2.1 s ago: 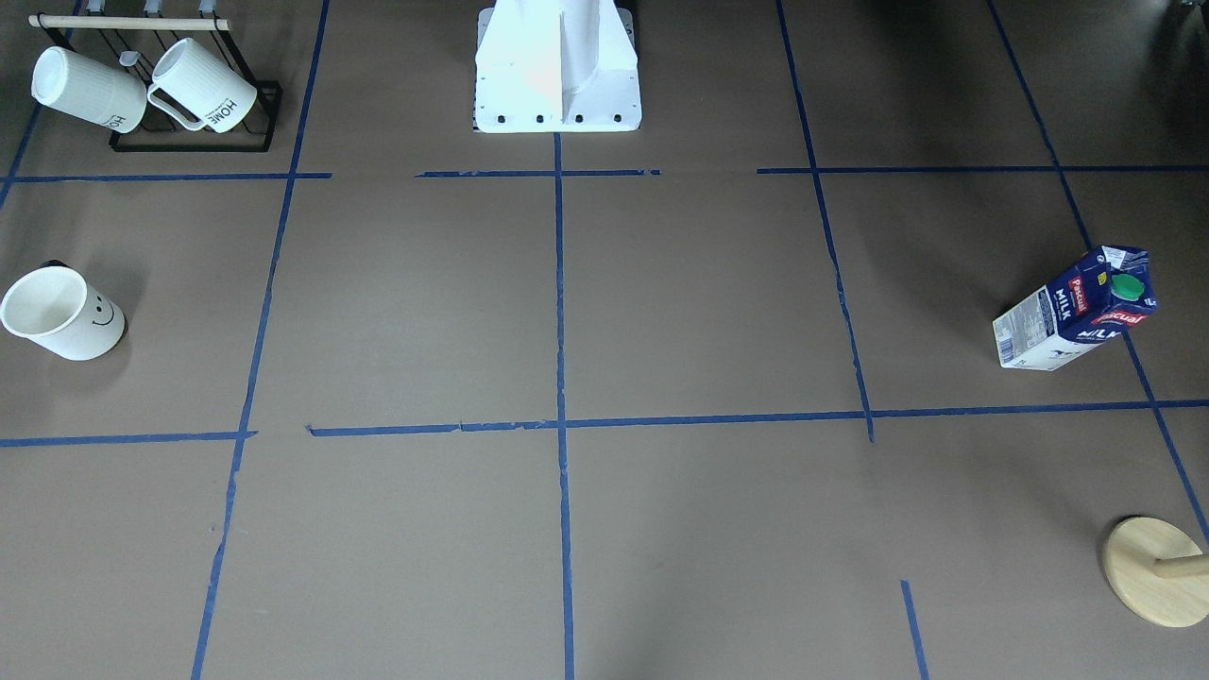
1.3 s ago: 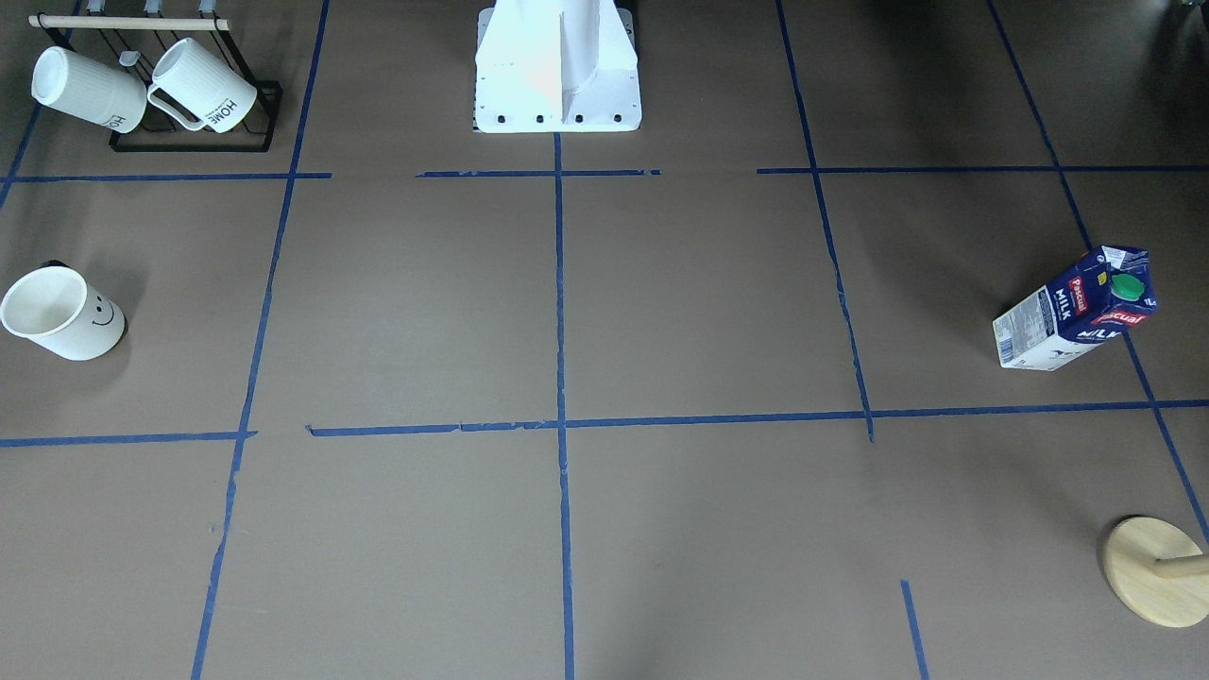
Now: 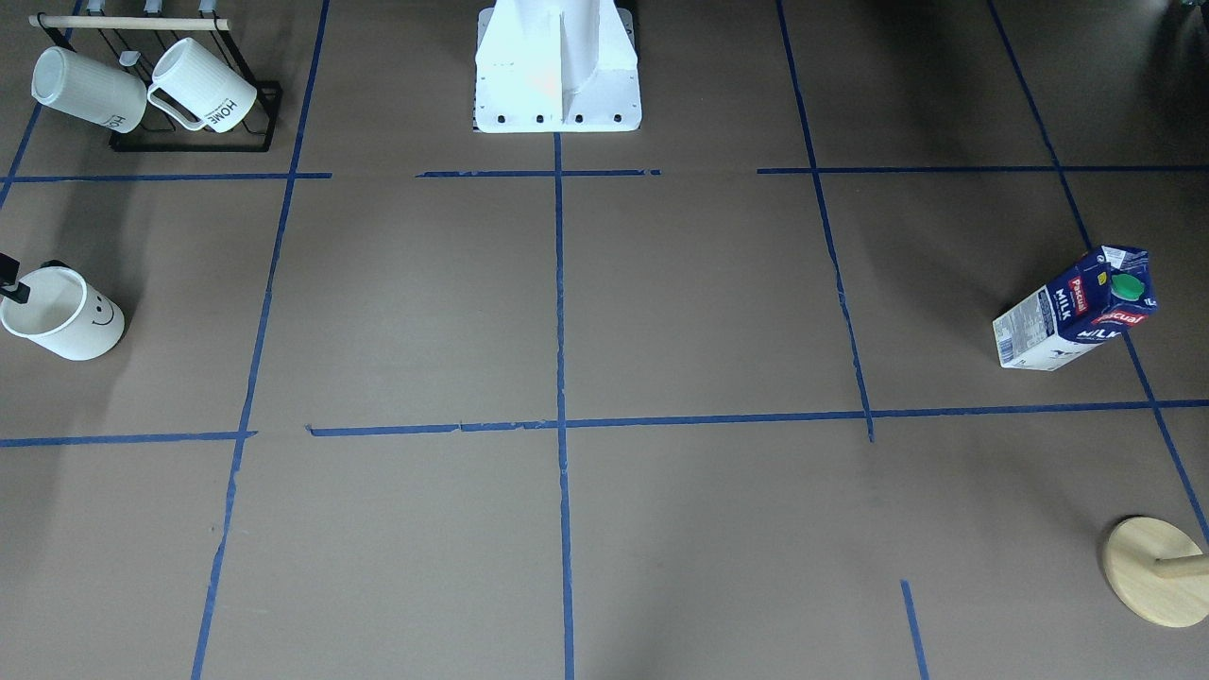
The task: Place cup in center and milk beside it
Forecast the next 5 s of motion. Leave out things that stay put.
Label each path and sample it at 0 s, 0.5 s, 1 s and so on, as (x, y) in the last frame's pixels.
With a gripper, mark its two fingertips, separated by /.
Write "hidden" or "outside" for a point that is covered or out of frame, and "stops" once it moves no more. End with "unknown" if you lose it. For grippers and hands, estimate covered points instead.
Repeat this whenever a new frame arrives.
white mug with black handle: (64, 312) (67, 311) (69, 310) (237, 301) (443, 292) (482, 310) (521, 327) (538, 334) stops
blue and white milk carton: (1075, 310) (1075, 310) (1075, 310) (1075, 310) (1075, 310) (1075, 310) (1075, 310) (1075, 310) (1075, 310) (1075, 310) (1049, 308)
robot's left gripper: outside outside outside outside outside outside outside outside (1194, 281)/(1119, 277) (1166, 295)/(1090, 292) (1148, 301)/(1074, 298)
robot's right gripper: (30, 303)/outside (50, 308)/outside (45, 315)/(22, 318) (152, 302)/(147, 303) (423, 291)/(418, 292) (507, 312)/(502, 312) (524, 316)/(506, 315) (452, 312)/(384, 312) (358, 313)/(290, 318) stops

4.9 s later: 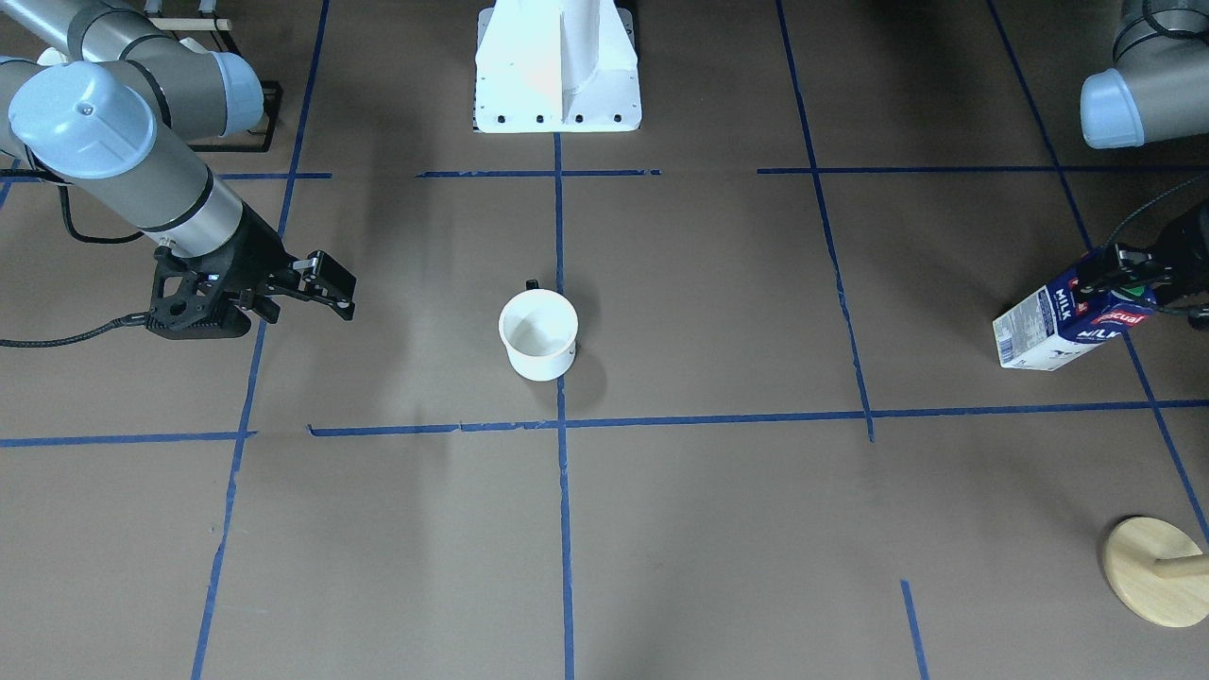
blue and white milk carton: (1075, 310) (945, 301) (816, 292) (709, 286) (628, 284) (616, 294) stops
robot's left gripper: (1152, 300)/(1078, 297) (1108, 291)/(1068, 289) (929, 255)/(895, 255) (684, 268)/(649, 270) (629, 266)/(596, 268) (640, 272)/(589, 276) (675, 255)/(595, 256) (891, 248)/(806, 236) outside/(1136, 233) outside outside
robot's right gripper: (350, 314)/(282, 318) (359, 312)/(291, 317) (338, 319)/(268, 324) (260, 326)/(189, 331) (242, 335)/(171, 341) (242, 336)/(171, 341) (233, 335)/(161, 340) (78, 330)/(4, 340) outside outside outside

